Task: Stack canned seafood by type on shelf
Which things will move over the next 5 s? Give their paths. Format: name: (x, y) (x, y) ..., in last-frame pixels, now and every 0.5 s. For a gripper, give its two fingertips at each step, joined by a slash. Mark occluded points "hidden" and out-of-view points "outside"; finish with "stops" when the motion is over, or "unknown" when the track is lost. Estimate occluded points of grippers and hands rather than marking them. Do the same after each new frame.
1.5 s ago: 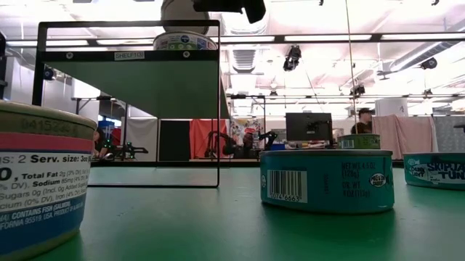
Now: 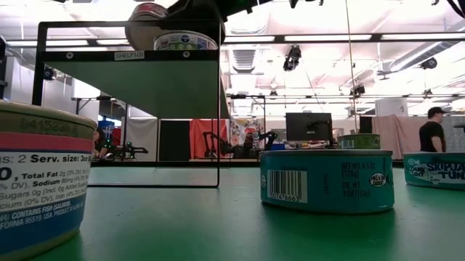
pink-labeled salmon can: (150, 28) (149, 25) (147, 22) (153, 35) (155, 34) (159, 24) (156, 31) (155, 37) (153, 42) (152, 45) (152, 47)
robot's right gripper: (164, 21)/(166, 15) (161, 12)/(164, 6) (161, 13)/(164, 7) (169, 34)/(170, 26) (168, 27)/(169, 19) (171, 15)/(171, 10) (170, 22)/(169, 16) (172, 29)/(171, 24) (172, 30)/(171, 26) (165, 46)/(164, 40) (164, 44)/(164, 38)

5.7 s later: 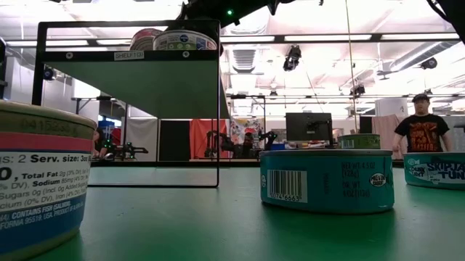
robot's right gripper: (164, 43)/(164, 36) (164, 46)/(163, 40) (163, 51)/(162, 44) (163, 51)/(162, 44) (163, 53)/(163, 45) (163, 53)/(162, 44) (161, 51)/(163, 43) stops

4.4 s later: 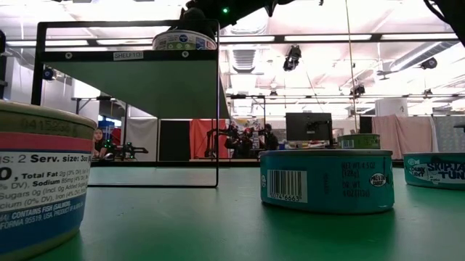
robot's right gripper: (159, 46)/(163, 39) (160, 48)/(164, 40) (166, 19)/(169, 16) (169, 1)/(169, 12) outside outside outside outside stops

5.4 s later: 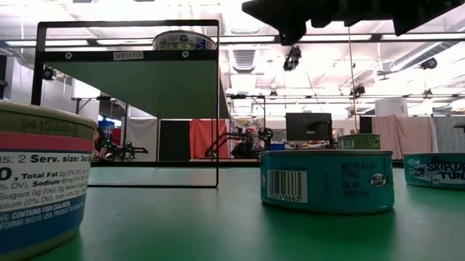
robot's right gripper: outside/(242, 6) outside/(267, 20) (322, 11)/(305, 37) (353, 23)/(332, 50) (393, 24)/(362, 56) (394, 79)/(379, 101) (326, 110)/(329, 118) (344, 132)/(345, 133) (339, 95)/(339, 95) (365, 103)/(366, 103) (354, 124)/(354, 124)

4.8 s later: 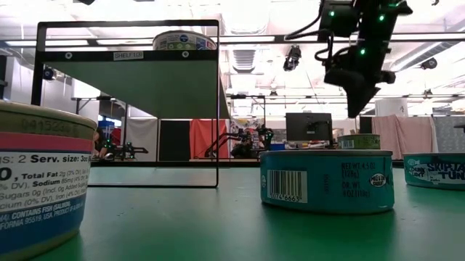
green-labeled can: (359, 143) (359, 143) (359, 143) (353, 142) (351, 142) (351, 142) (352, 140) (356, 136) (359, 131) (361, 130) (364, 128)
robot's right gripper: (353, 117)/(353, 117) (365, 136)/(365, 136) (364, 136)/(364, 136) (348, 128)/(348, 128) (355, 118)/(355, 118) (365, 121)/(365, 121) (367, 133)/(367, 133) (371, 134)/(371, 134) (373, 135)/(373, 135) stops

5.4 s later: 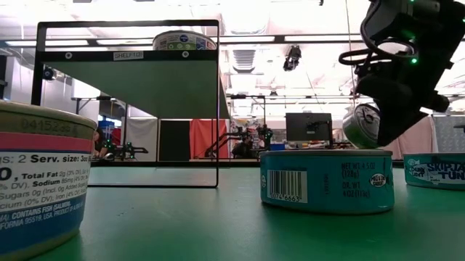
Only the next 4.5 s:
robot's right gripper: (384, 144)/(384, 144) (384, 144)/(384, 144) (379, 131)/(379, 131) (370, 61)/(370, 61) (360, 37)/(360, 37) (355, 55)/(350, 57) (358, 68)/(348, 73) (351, 75)/(341, 79) (371, 99)/(350, 105) (370, 105)/(349, 112)

